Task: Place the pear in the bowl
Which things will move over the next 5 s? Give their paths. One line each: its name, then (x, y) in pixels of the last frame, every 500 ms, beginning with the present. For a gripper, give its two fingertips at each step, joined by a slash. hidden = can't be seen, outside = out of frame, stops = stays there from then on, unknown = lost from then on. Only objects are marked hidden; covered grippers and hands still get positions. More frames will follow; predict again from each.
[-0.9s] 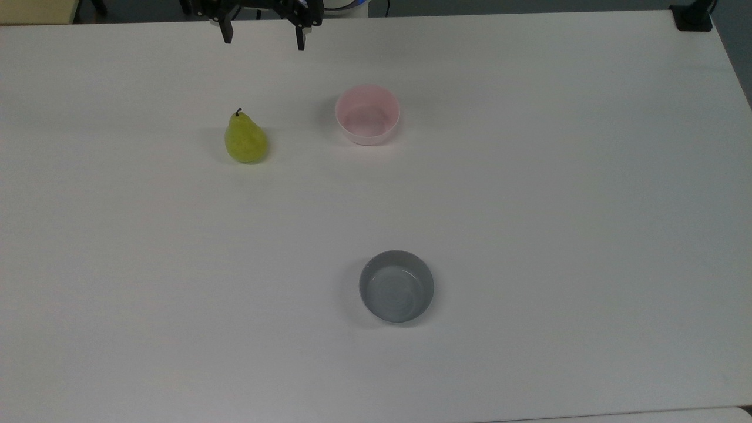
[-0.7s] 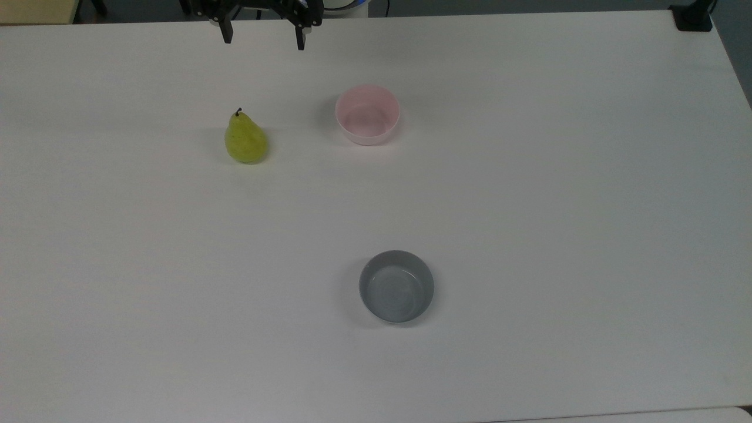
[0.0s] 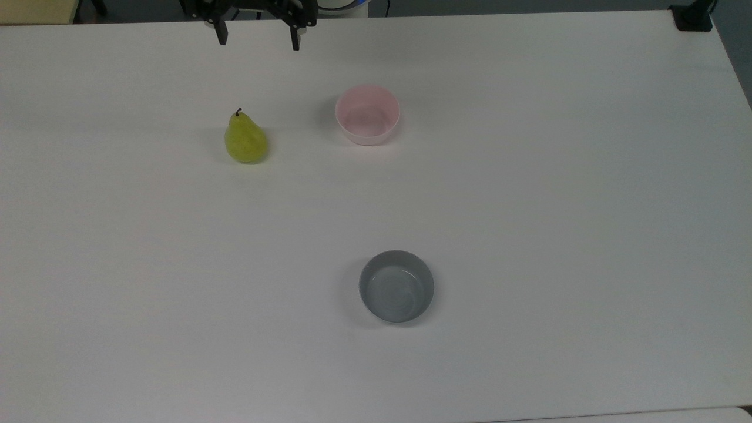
green pear: (246, 139) (246, 139) (246, 139) (246, 139) (246, 139) (242, 140) (231, 112) (287, 95) (340, 88) (361, 99) (365, 114)
black two-finger gripper: (223, 45)/(296, 49) (200, 57)/(270, 53) (208, 98)/(269, 92) (210, 125)/(267, 119) (213, 141)/(266, 136) (218, 143)/(263, 139) (207, 116)/(254, 113) (263, 99)/(309, 94) (317, 92)/(361, 86) (339, 102)/(382, 95) (343, 113)/(387, 106)

